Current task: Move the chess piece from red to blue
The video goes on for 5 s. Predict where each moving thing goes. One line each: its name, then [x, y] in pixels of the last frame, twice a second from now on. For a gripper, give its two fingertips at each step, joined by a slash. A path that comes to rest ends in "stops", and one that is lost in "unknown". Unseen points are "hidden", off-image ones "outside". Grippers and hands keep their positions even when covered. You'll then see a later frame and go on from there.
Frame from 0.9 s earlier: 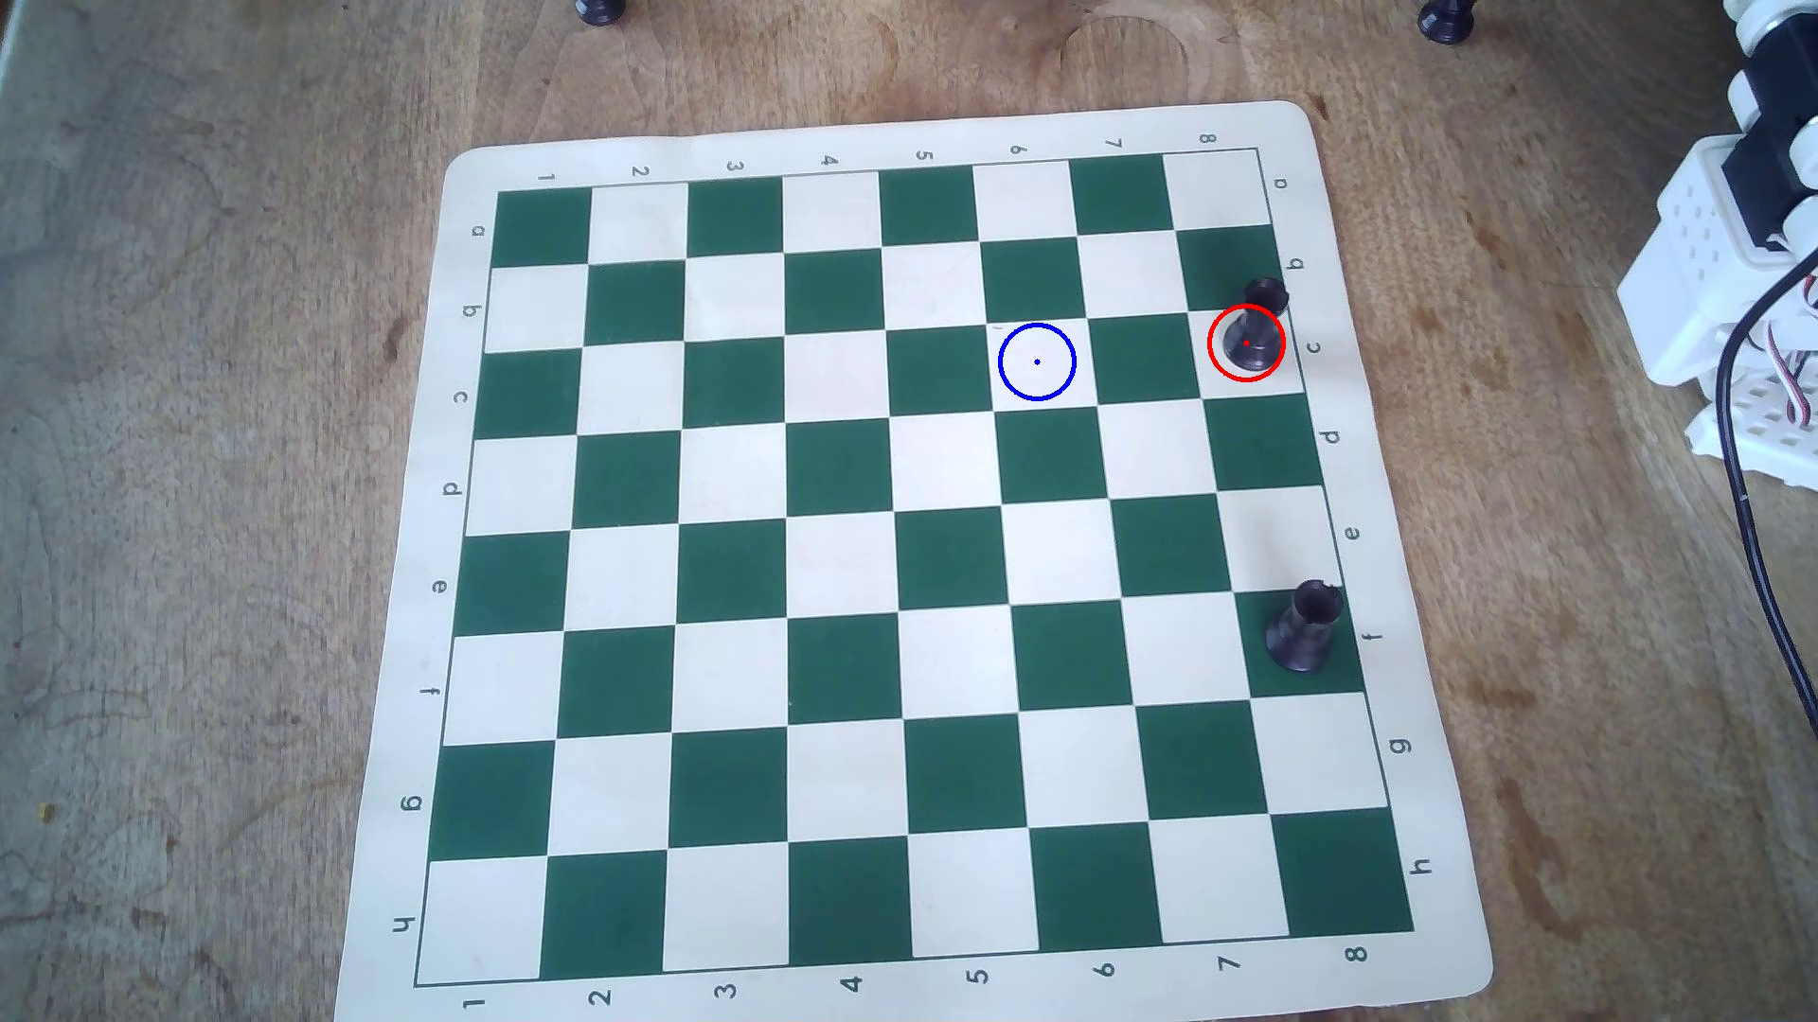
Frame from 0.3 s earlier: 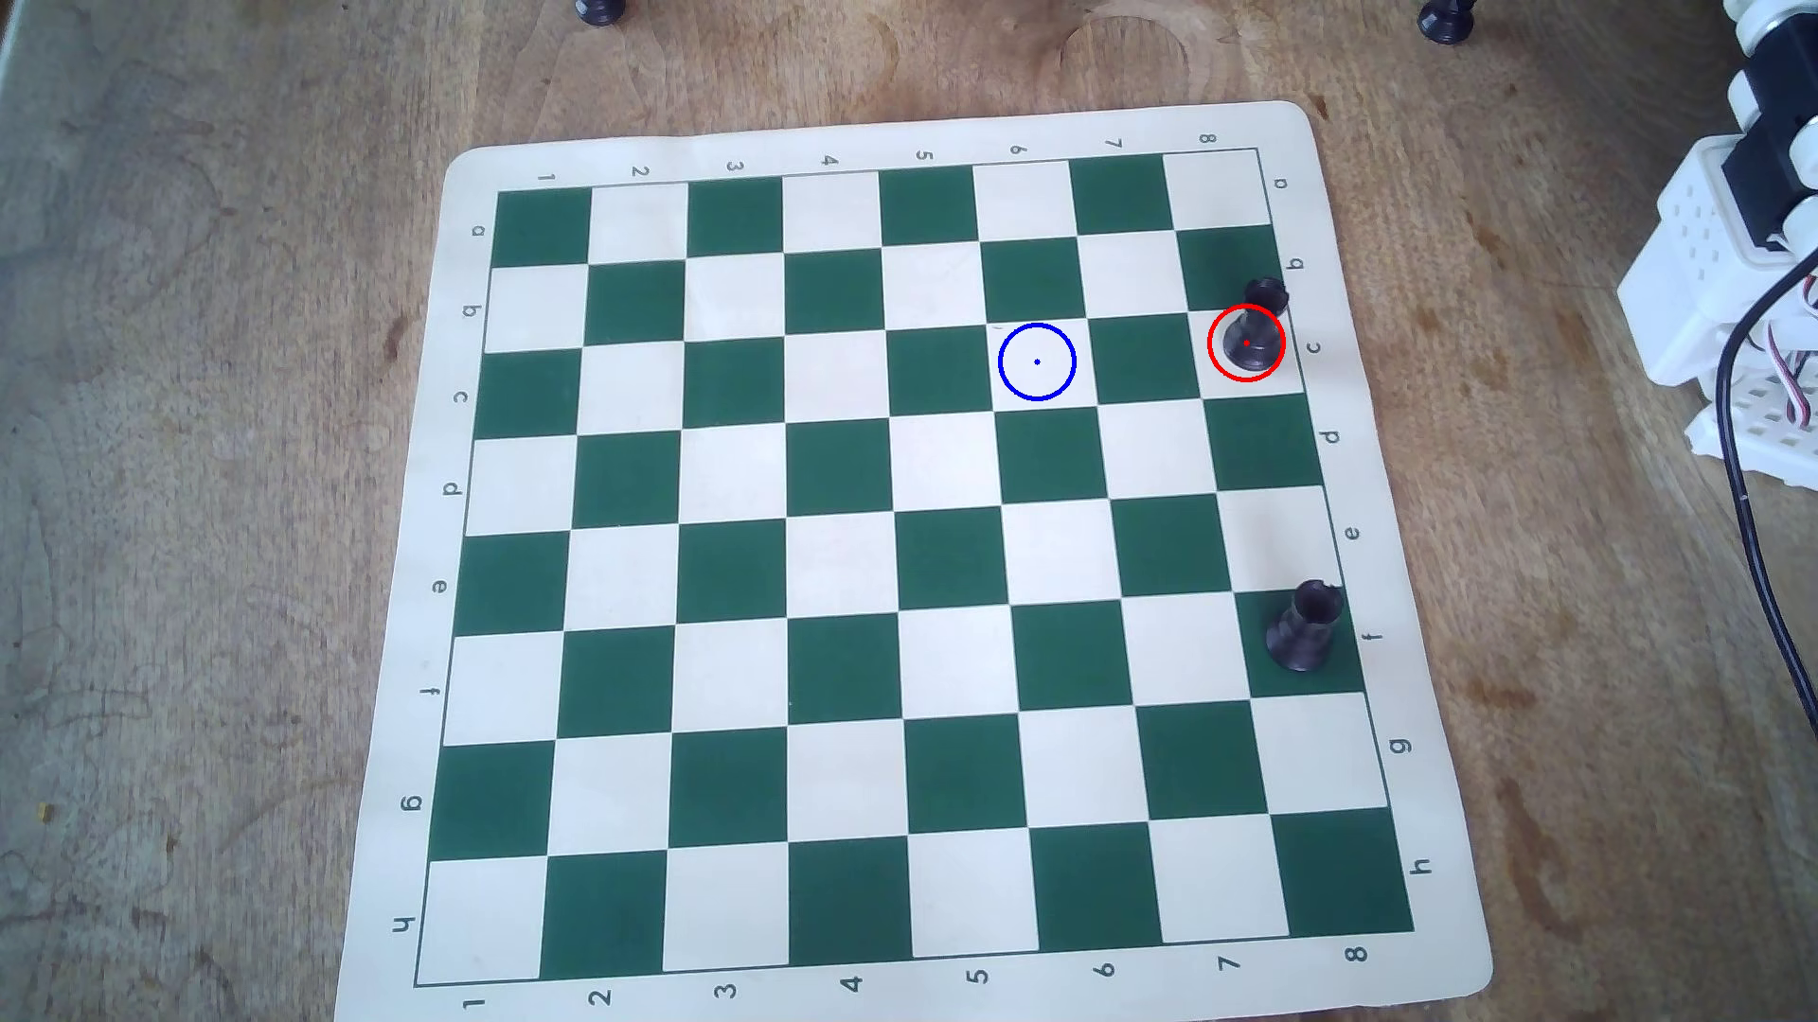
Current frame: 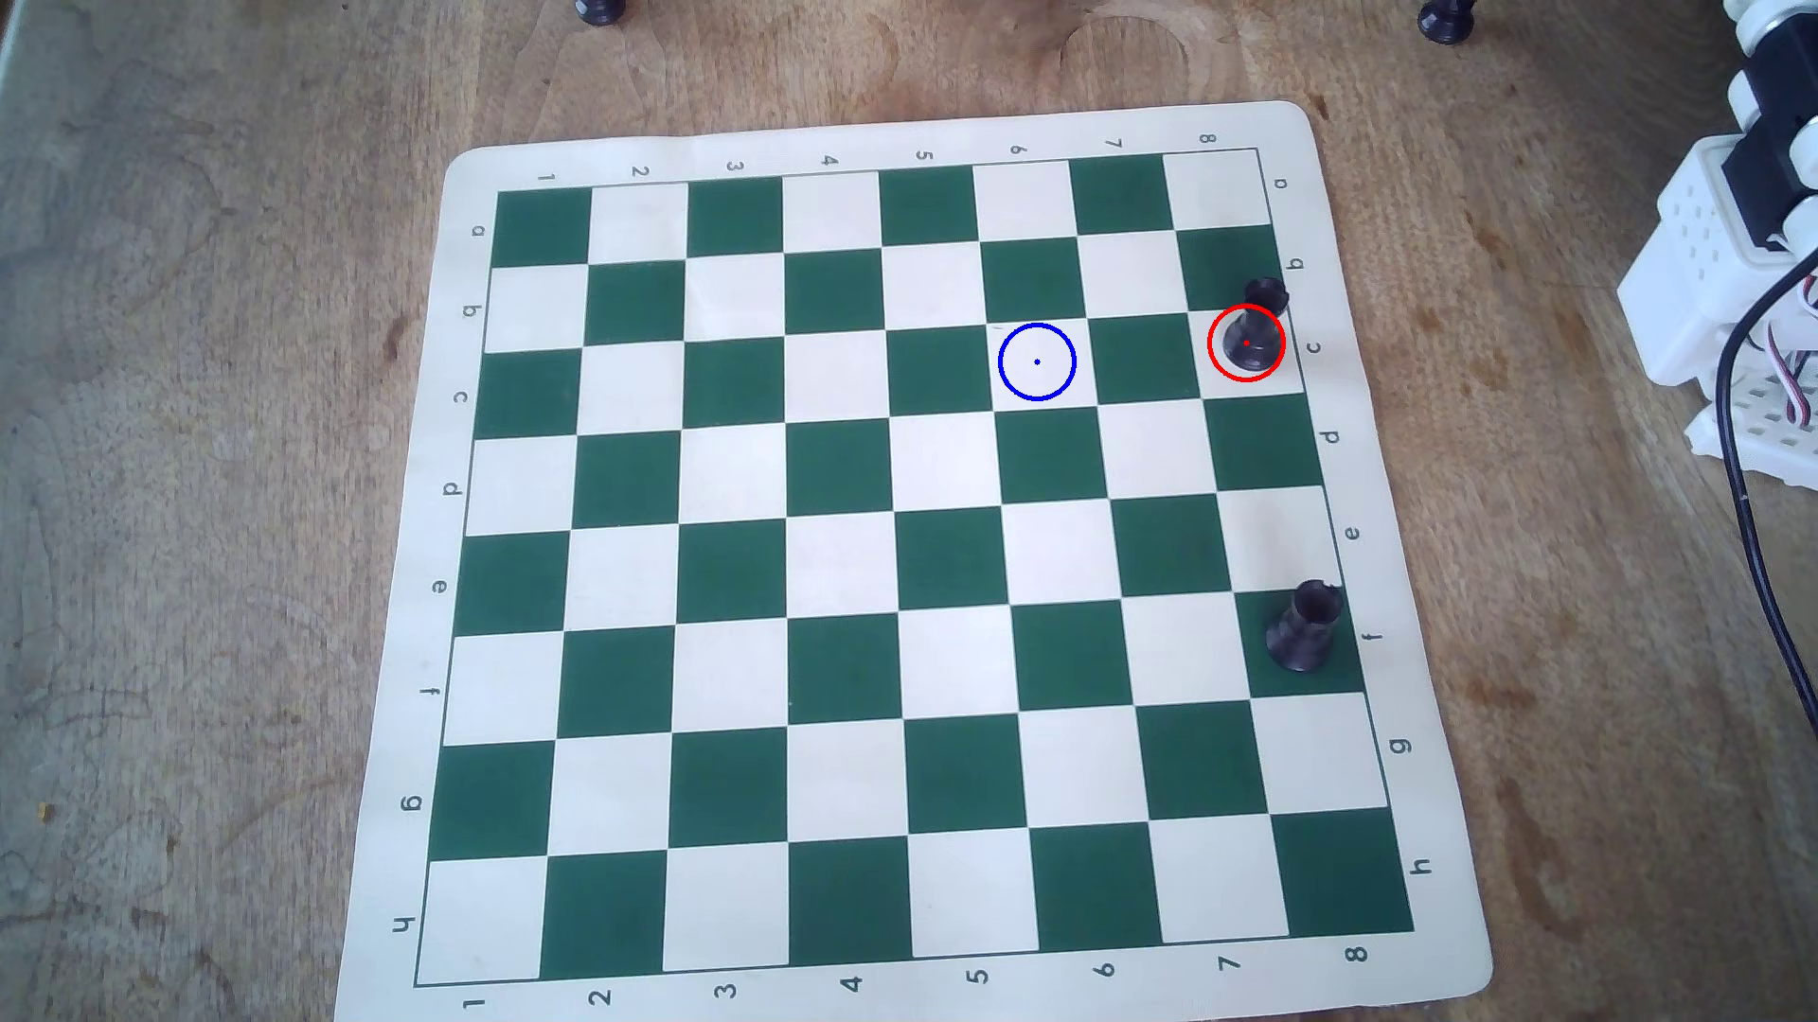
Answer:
gripper: outside outside outside outside [1383, 21]/outside [1472, 143]/[1497, 63] [1392, 316]/[1416, 238] [1343, 379]/[1360, 307] [1235, 316]/[1250, 243] [1219, 300]/[1230, 252] [1223, 298]/[1226, 284]

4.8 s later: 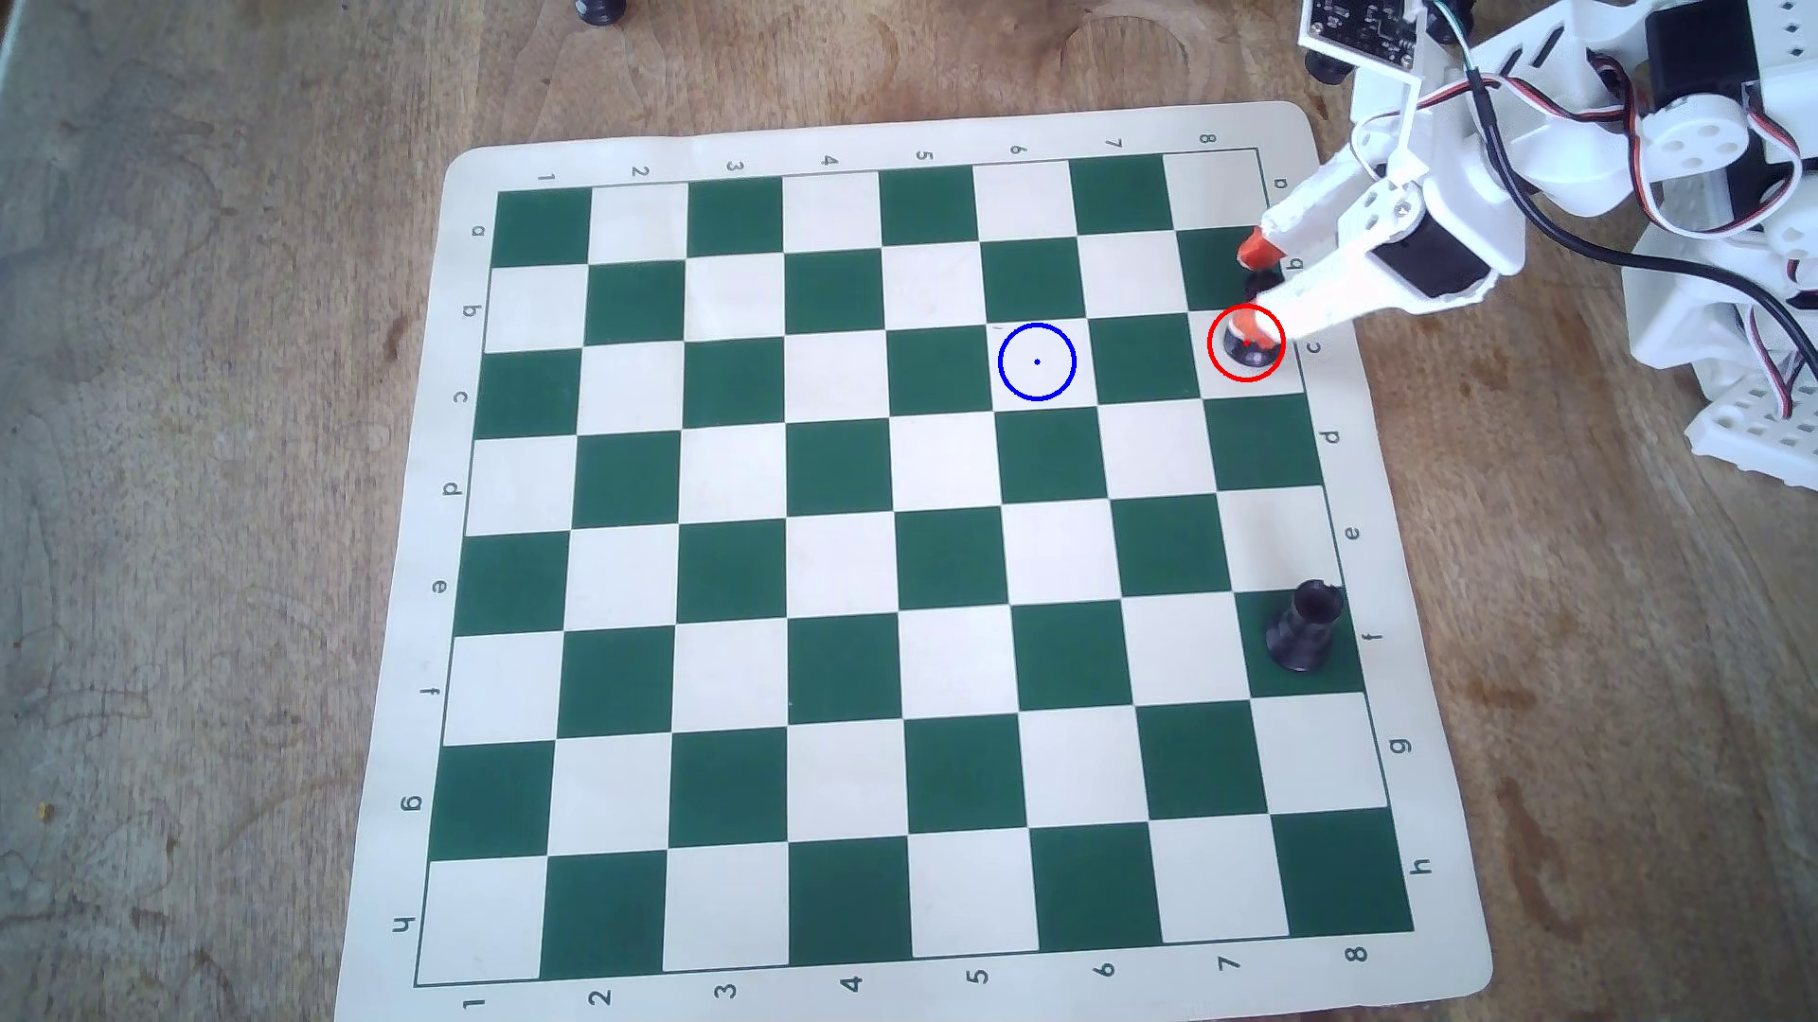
black chess rook: [1256, 324] [1263, 275] [1239, 242] [1103, 283] [1048, 338] stops
gripper: [1219, 299]/[1229, 261] [1230, 296]/[1234, 284] [1218, 218]/[1221, 206] [1042, 305]/[1046, 292] [998, 358]/[1003, 345] [997, 333]/[1002, 321] [1003, 355]/[1008, 343] [989, 345]/[1003, 309] [1025, 309]/[1052, 247] [1132, 107]/[1132, 107] outside

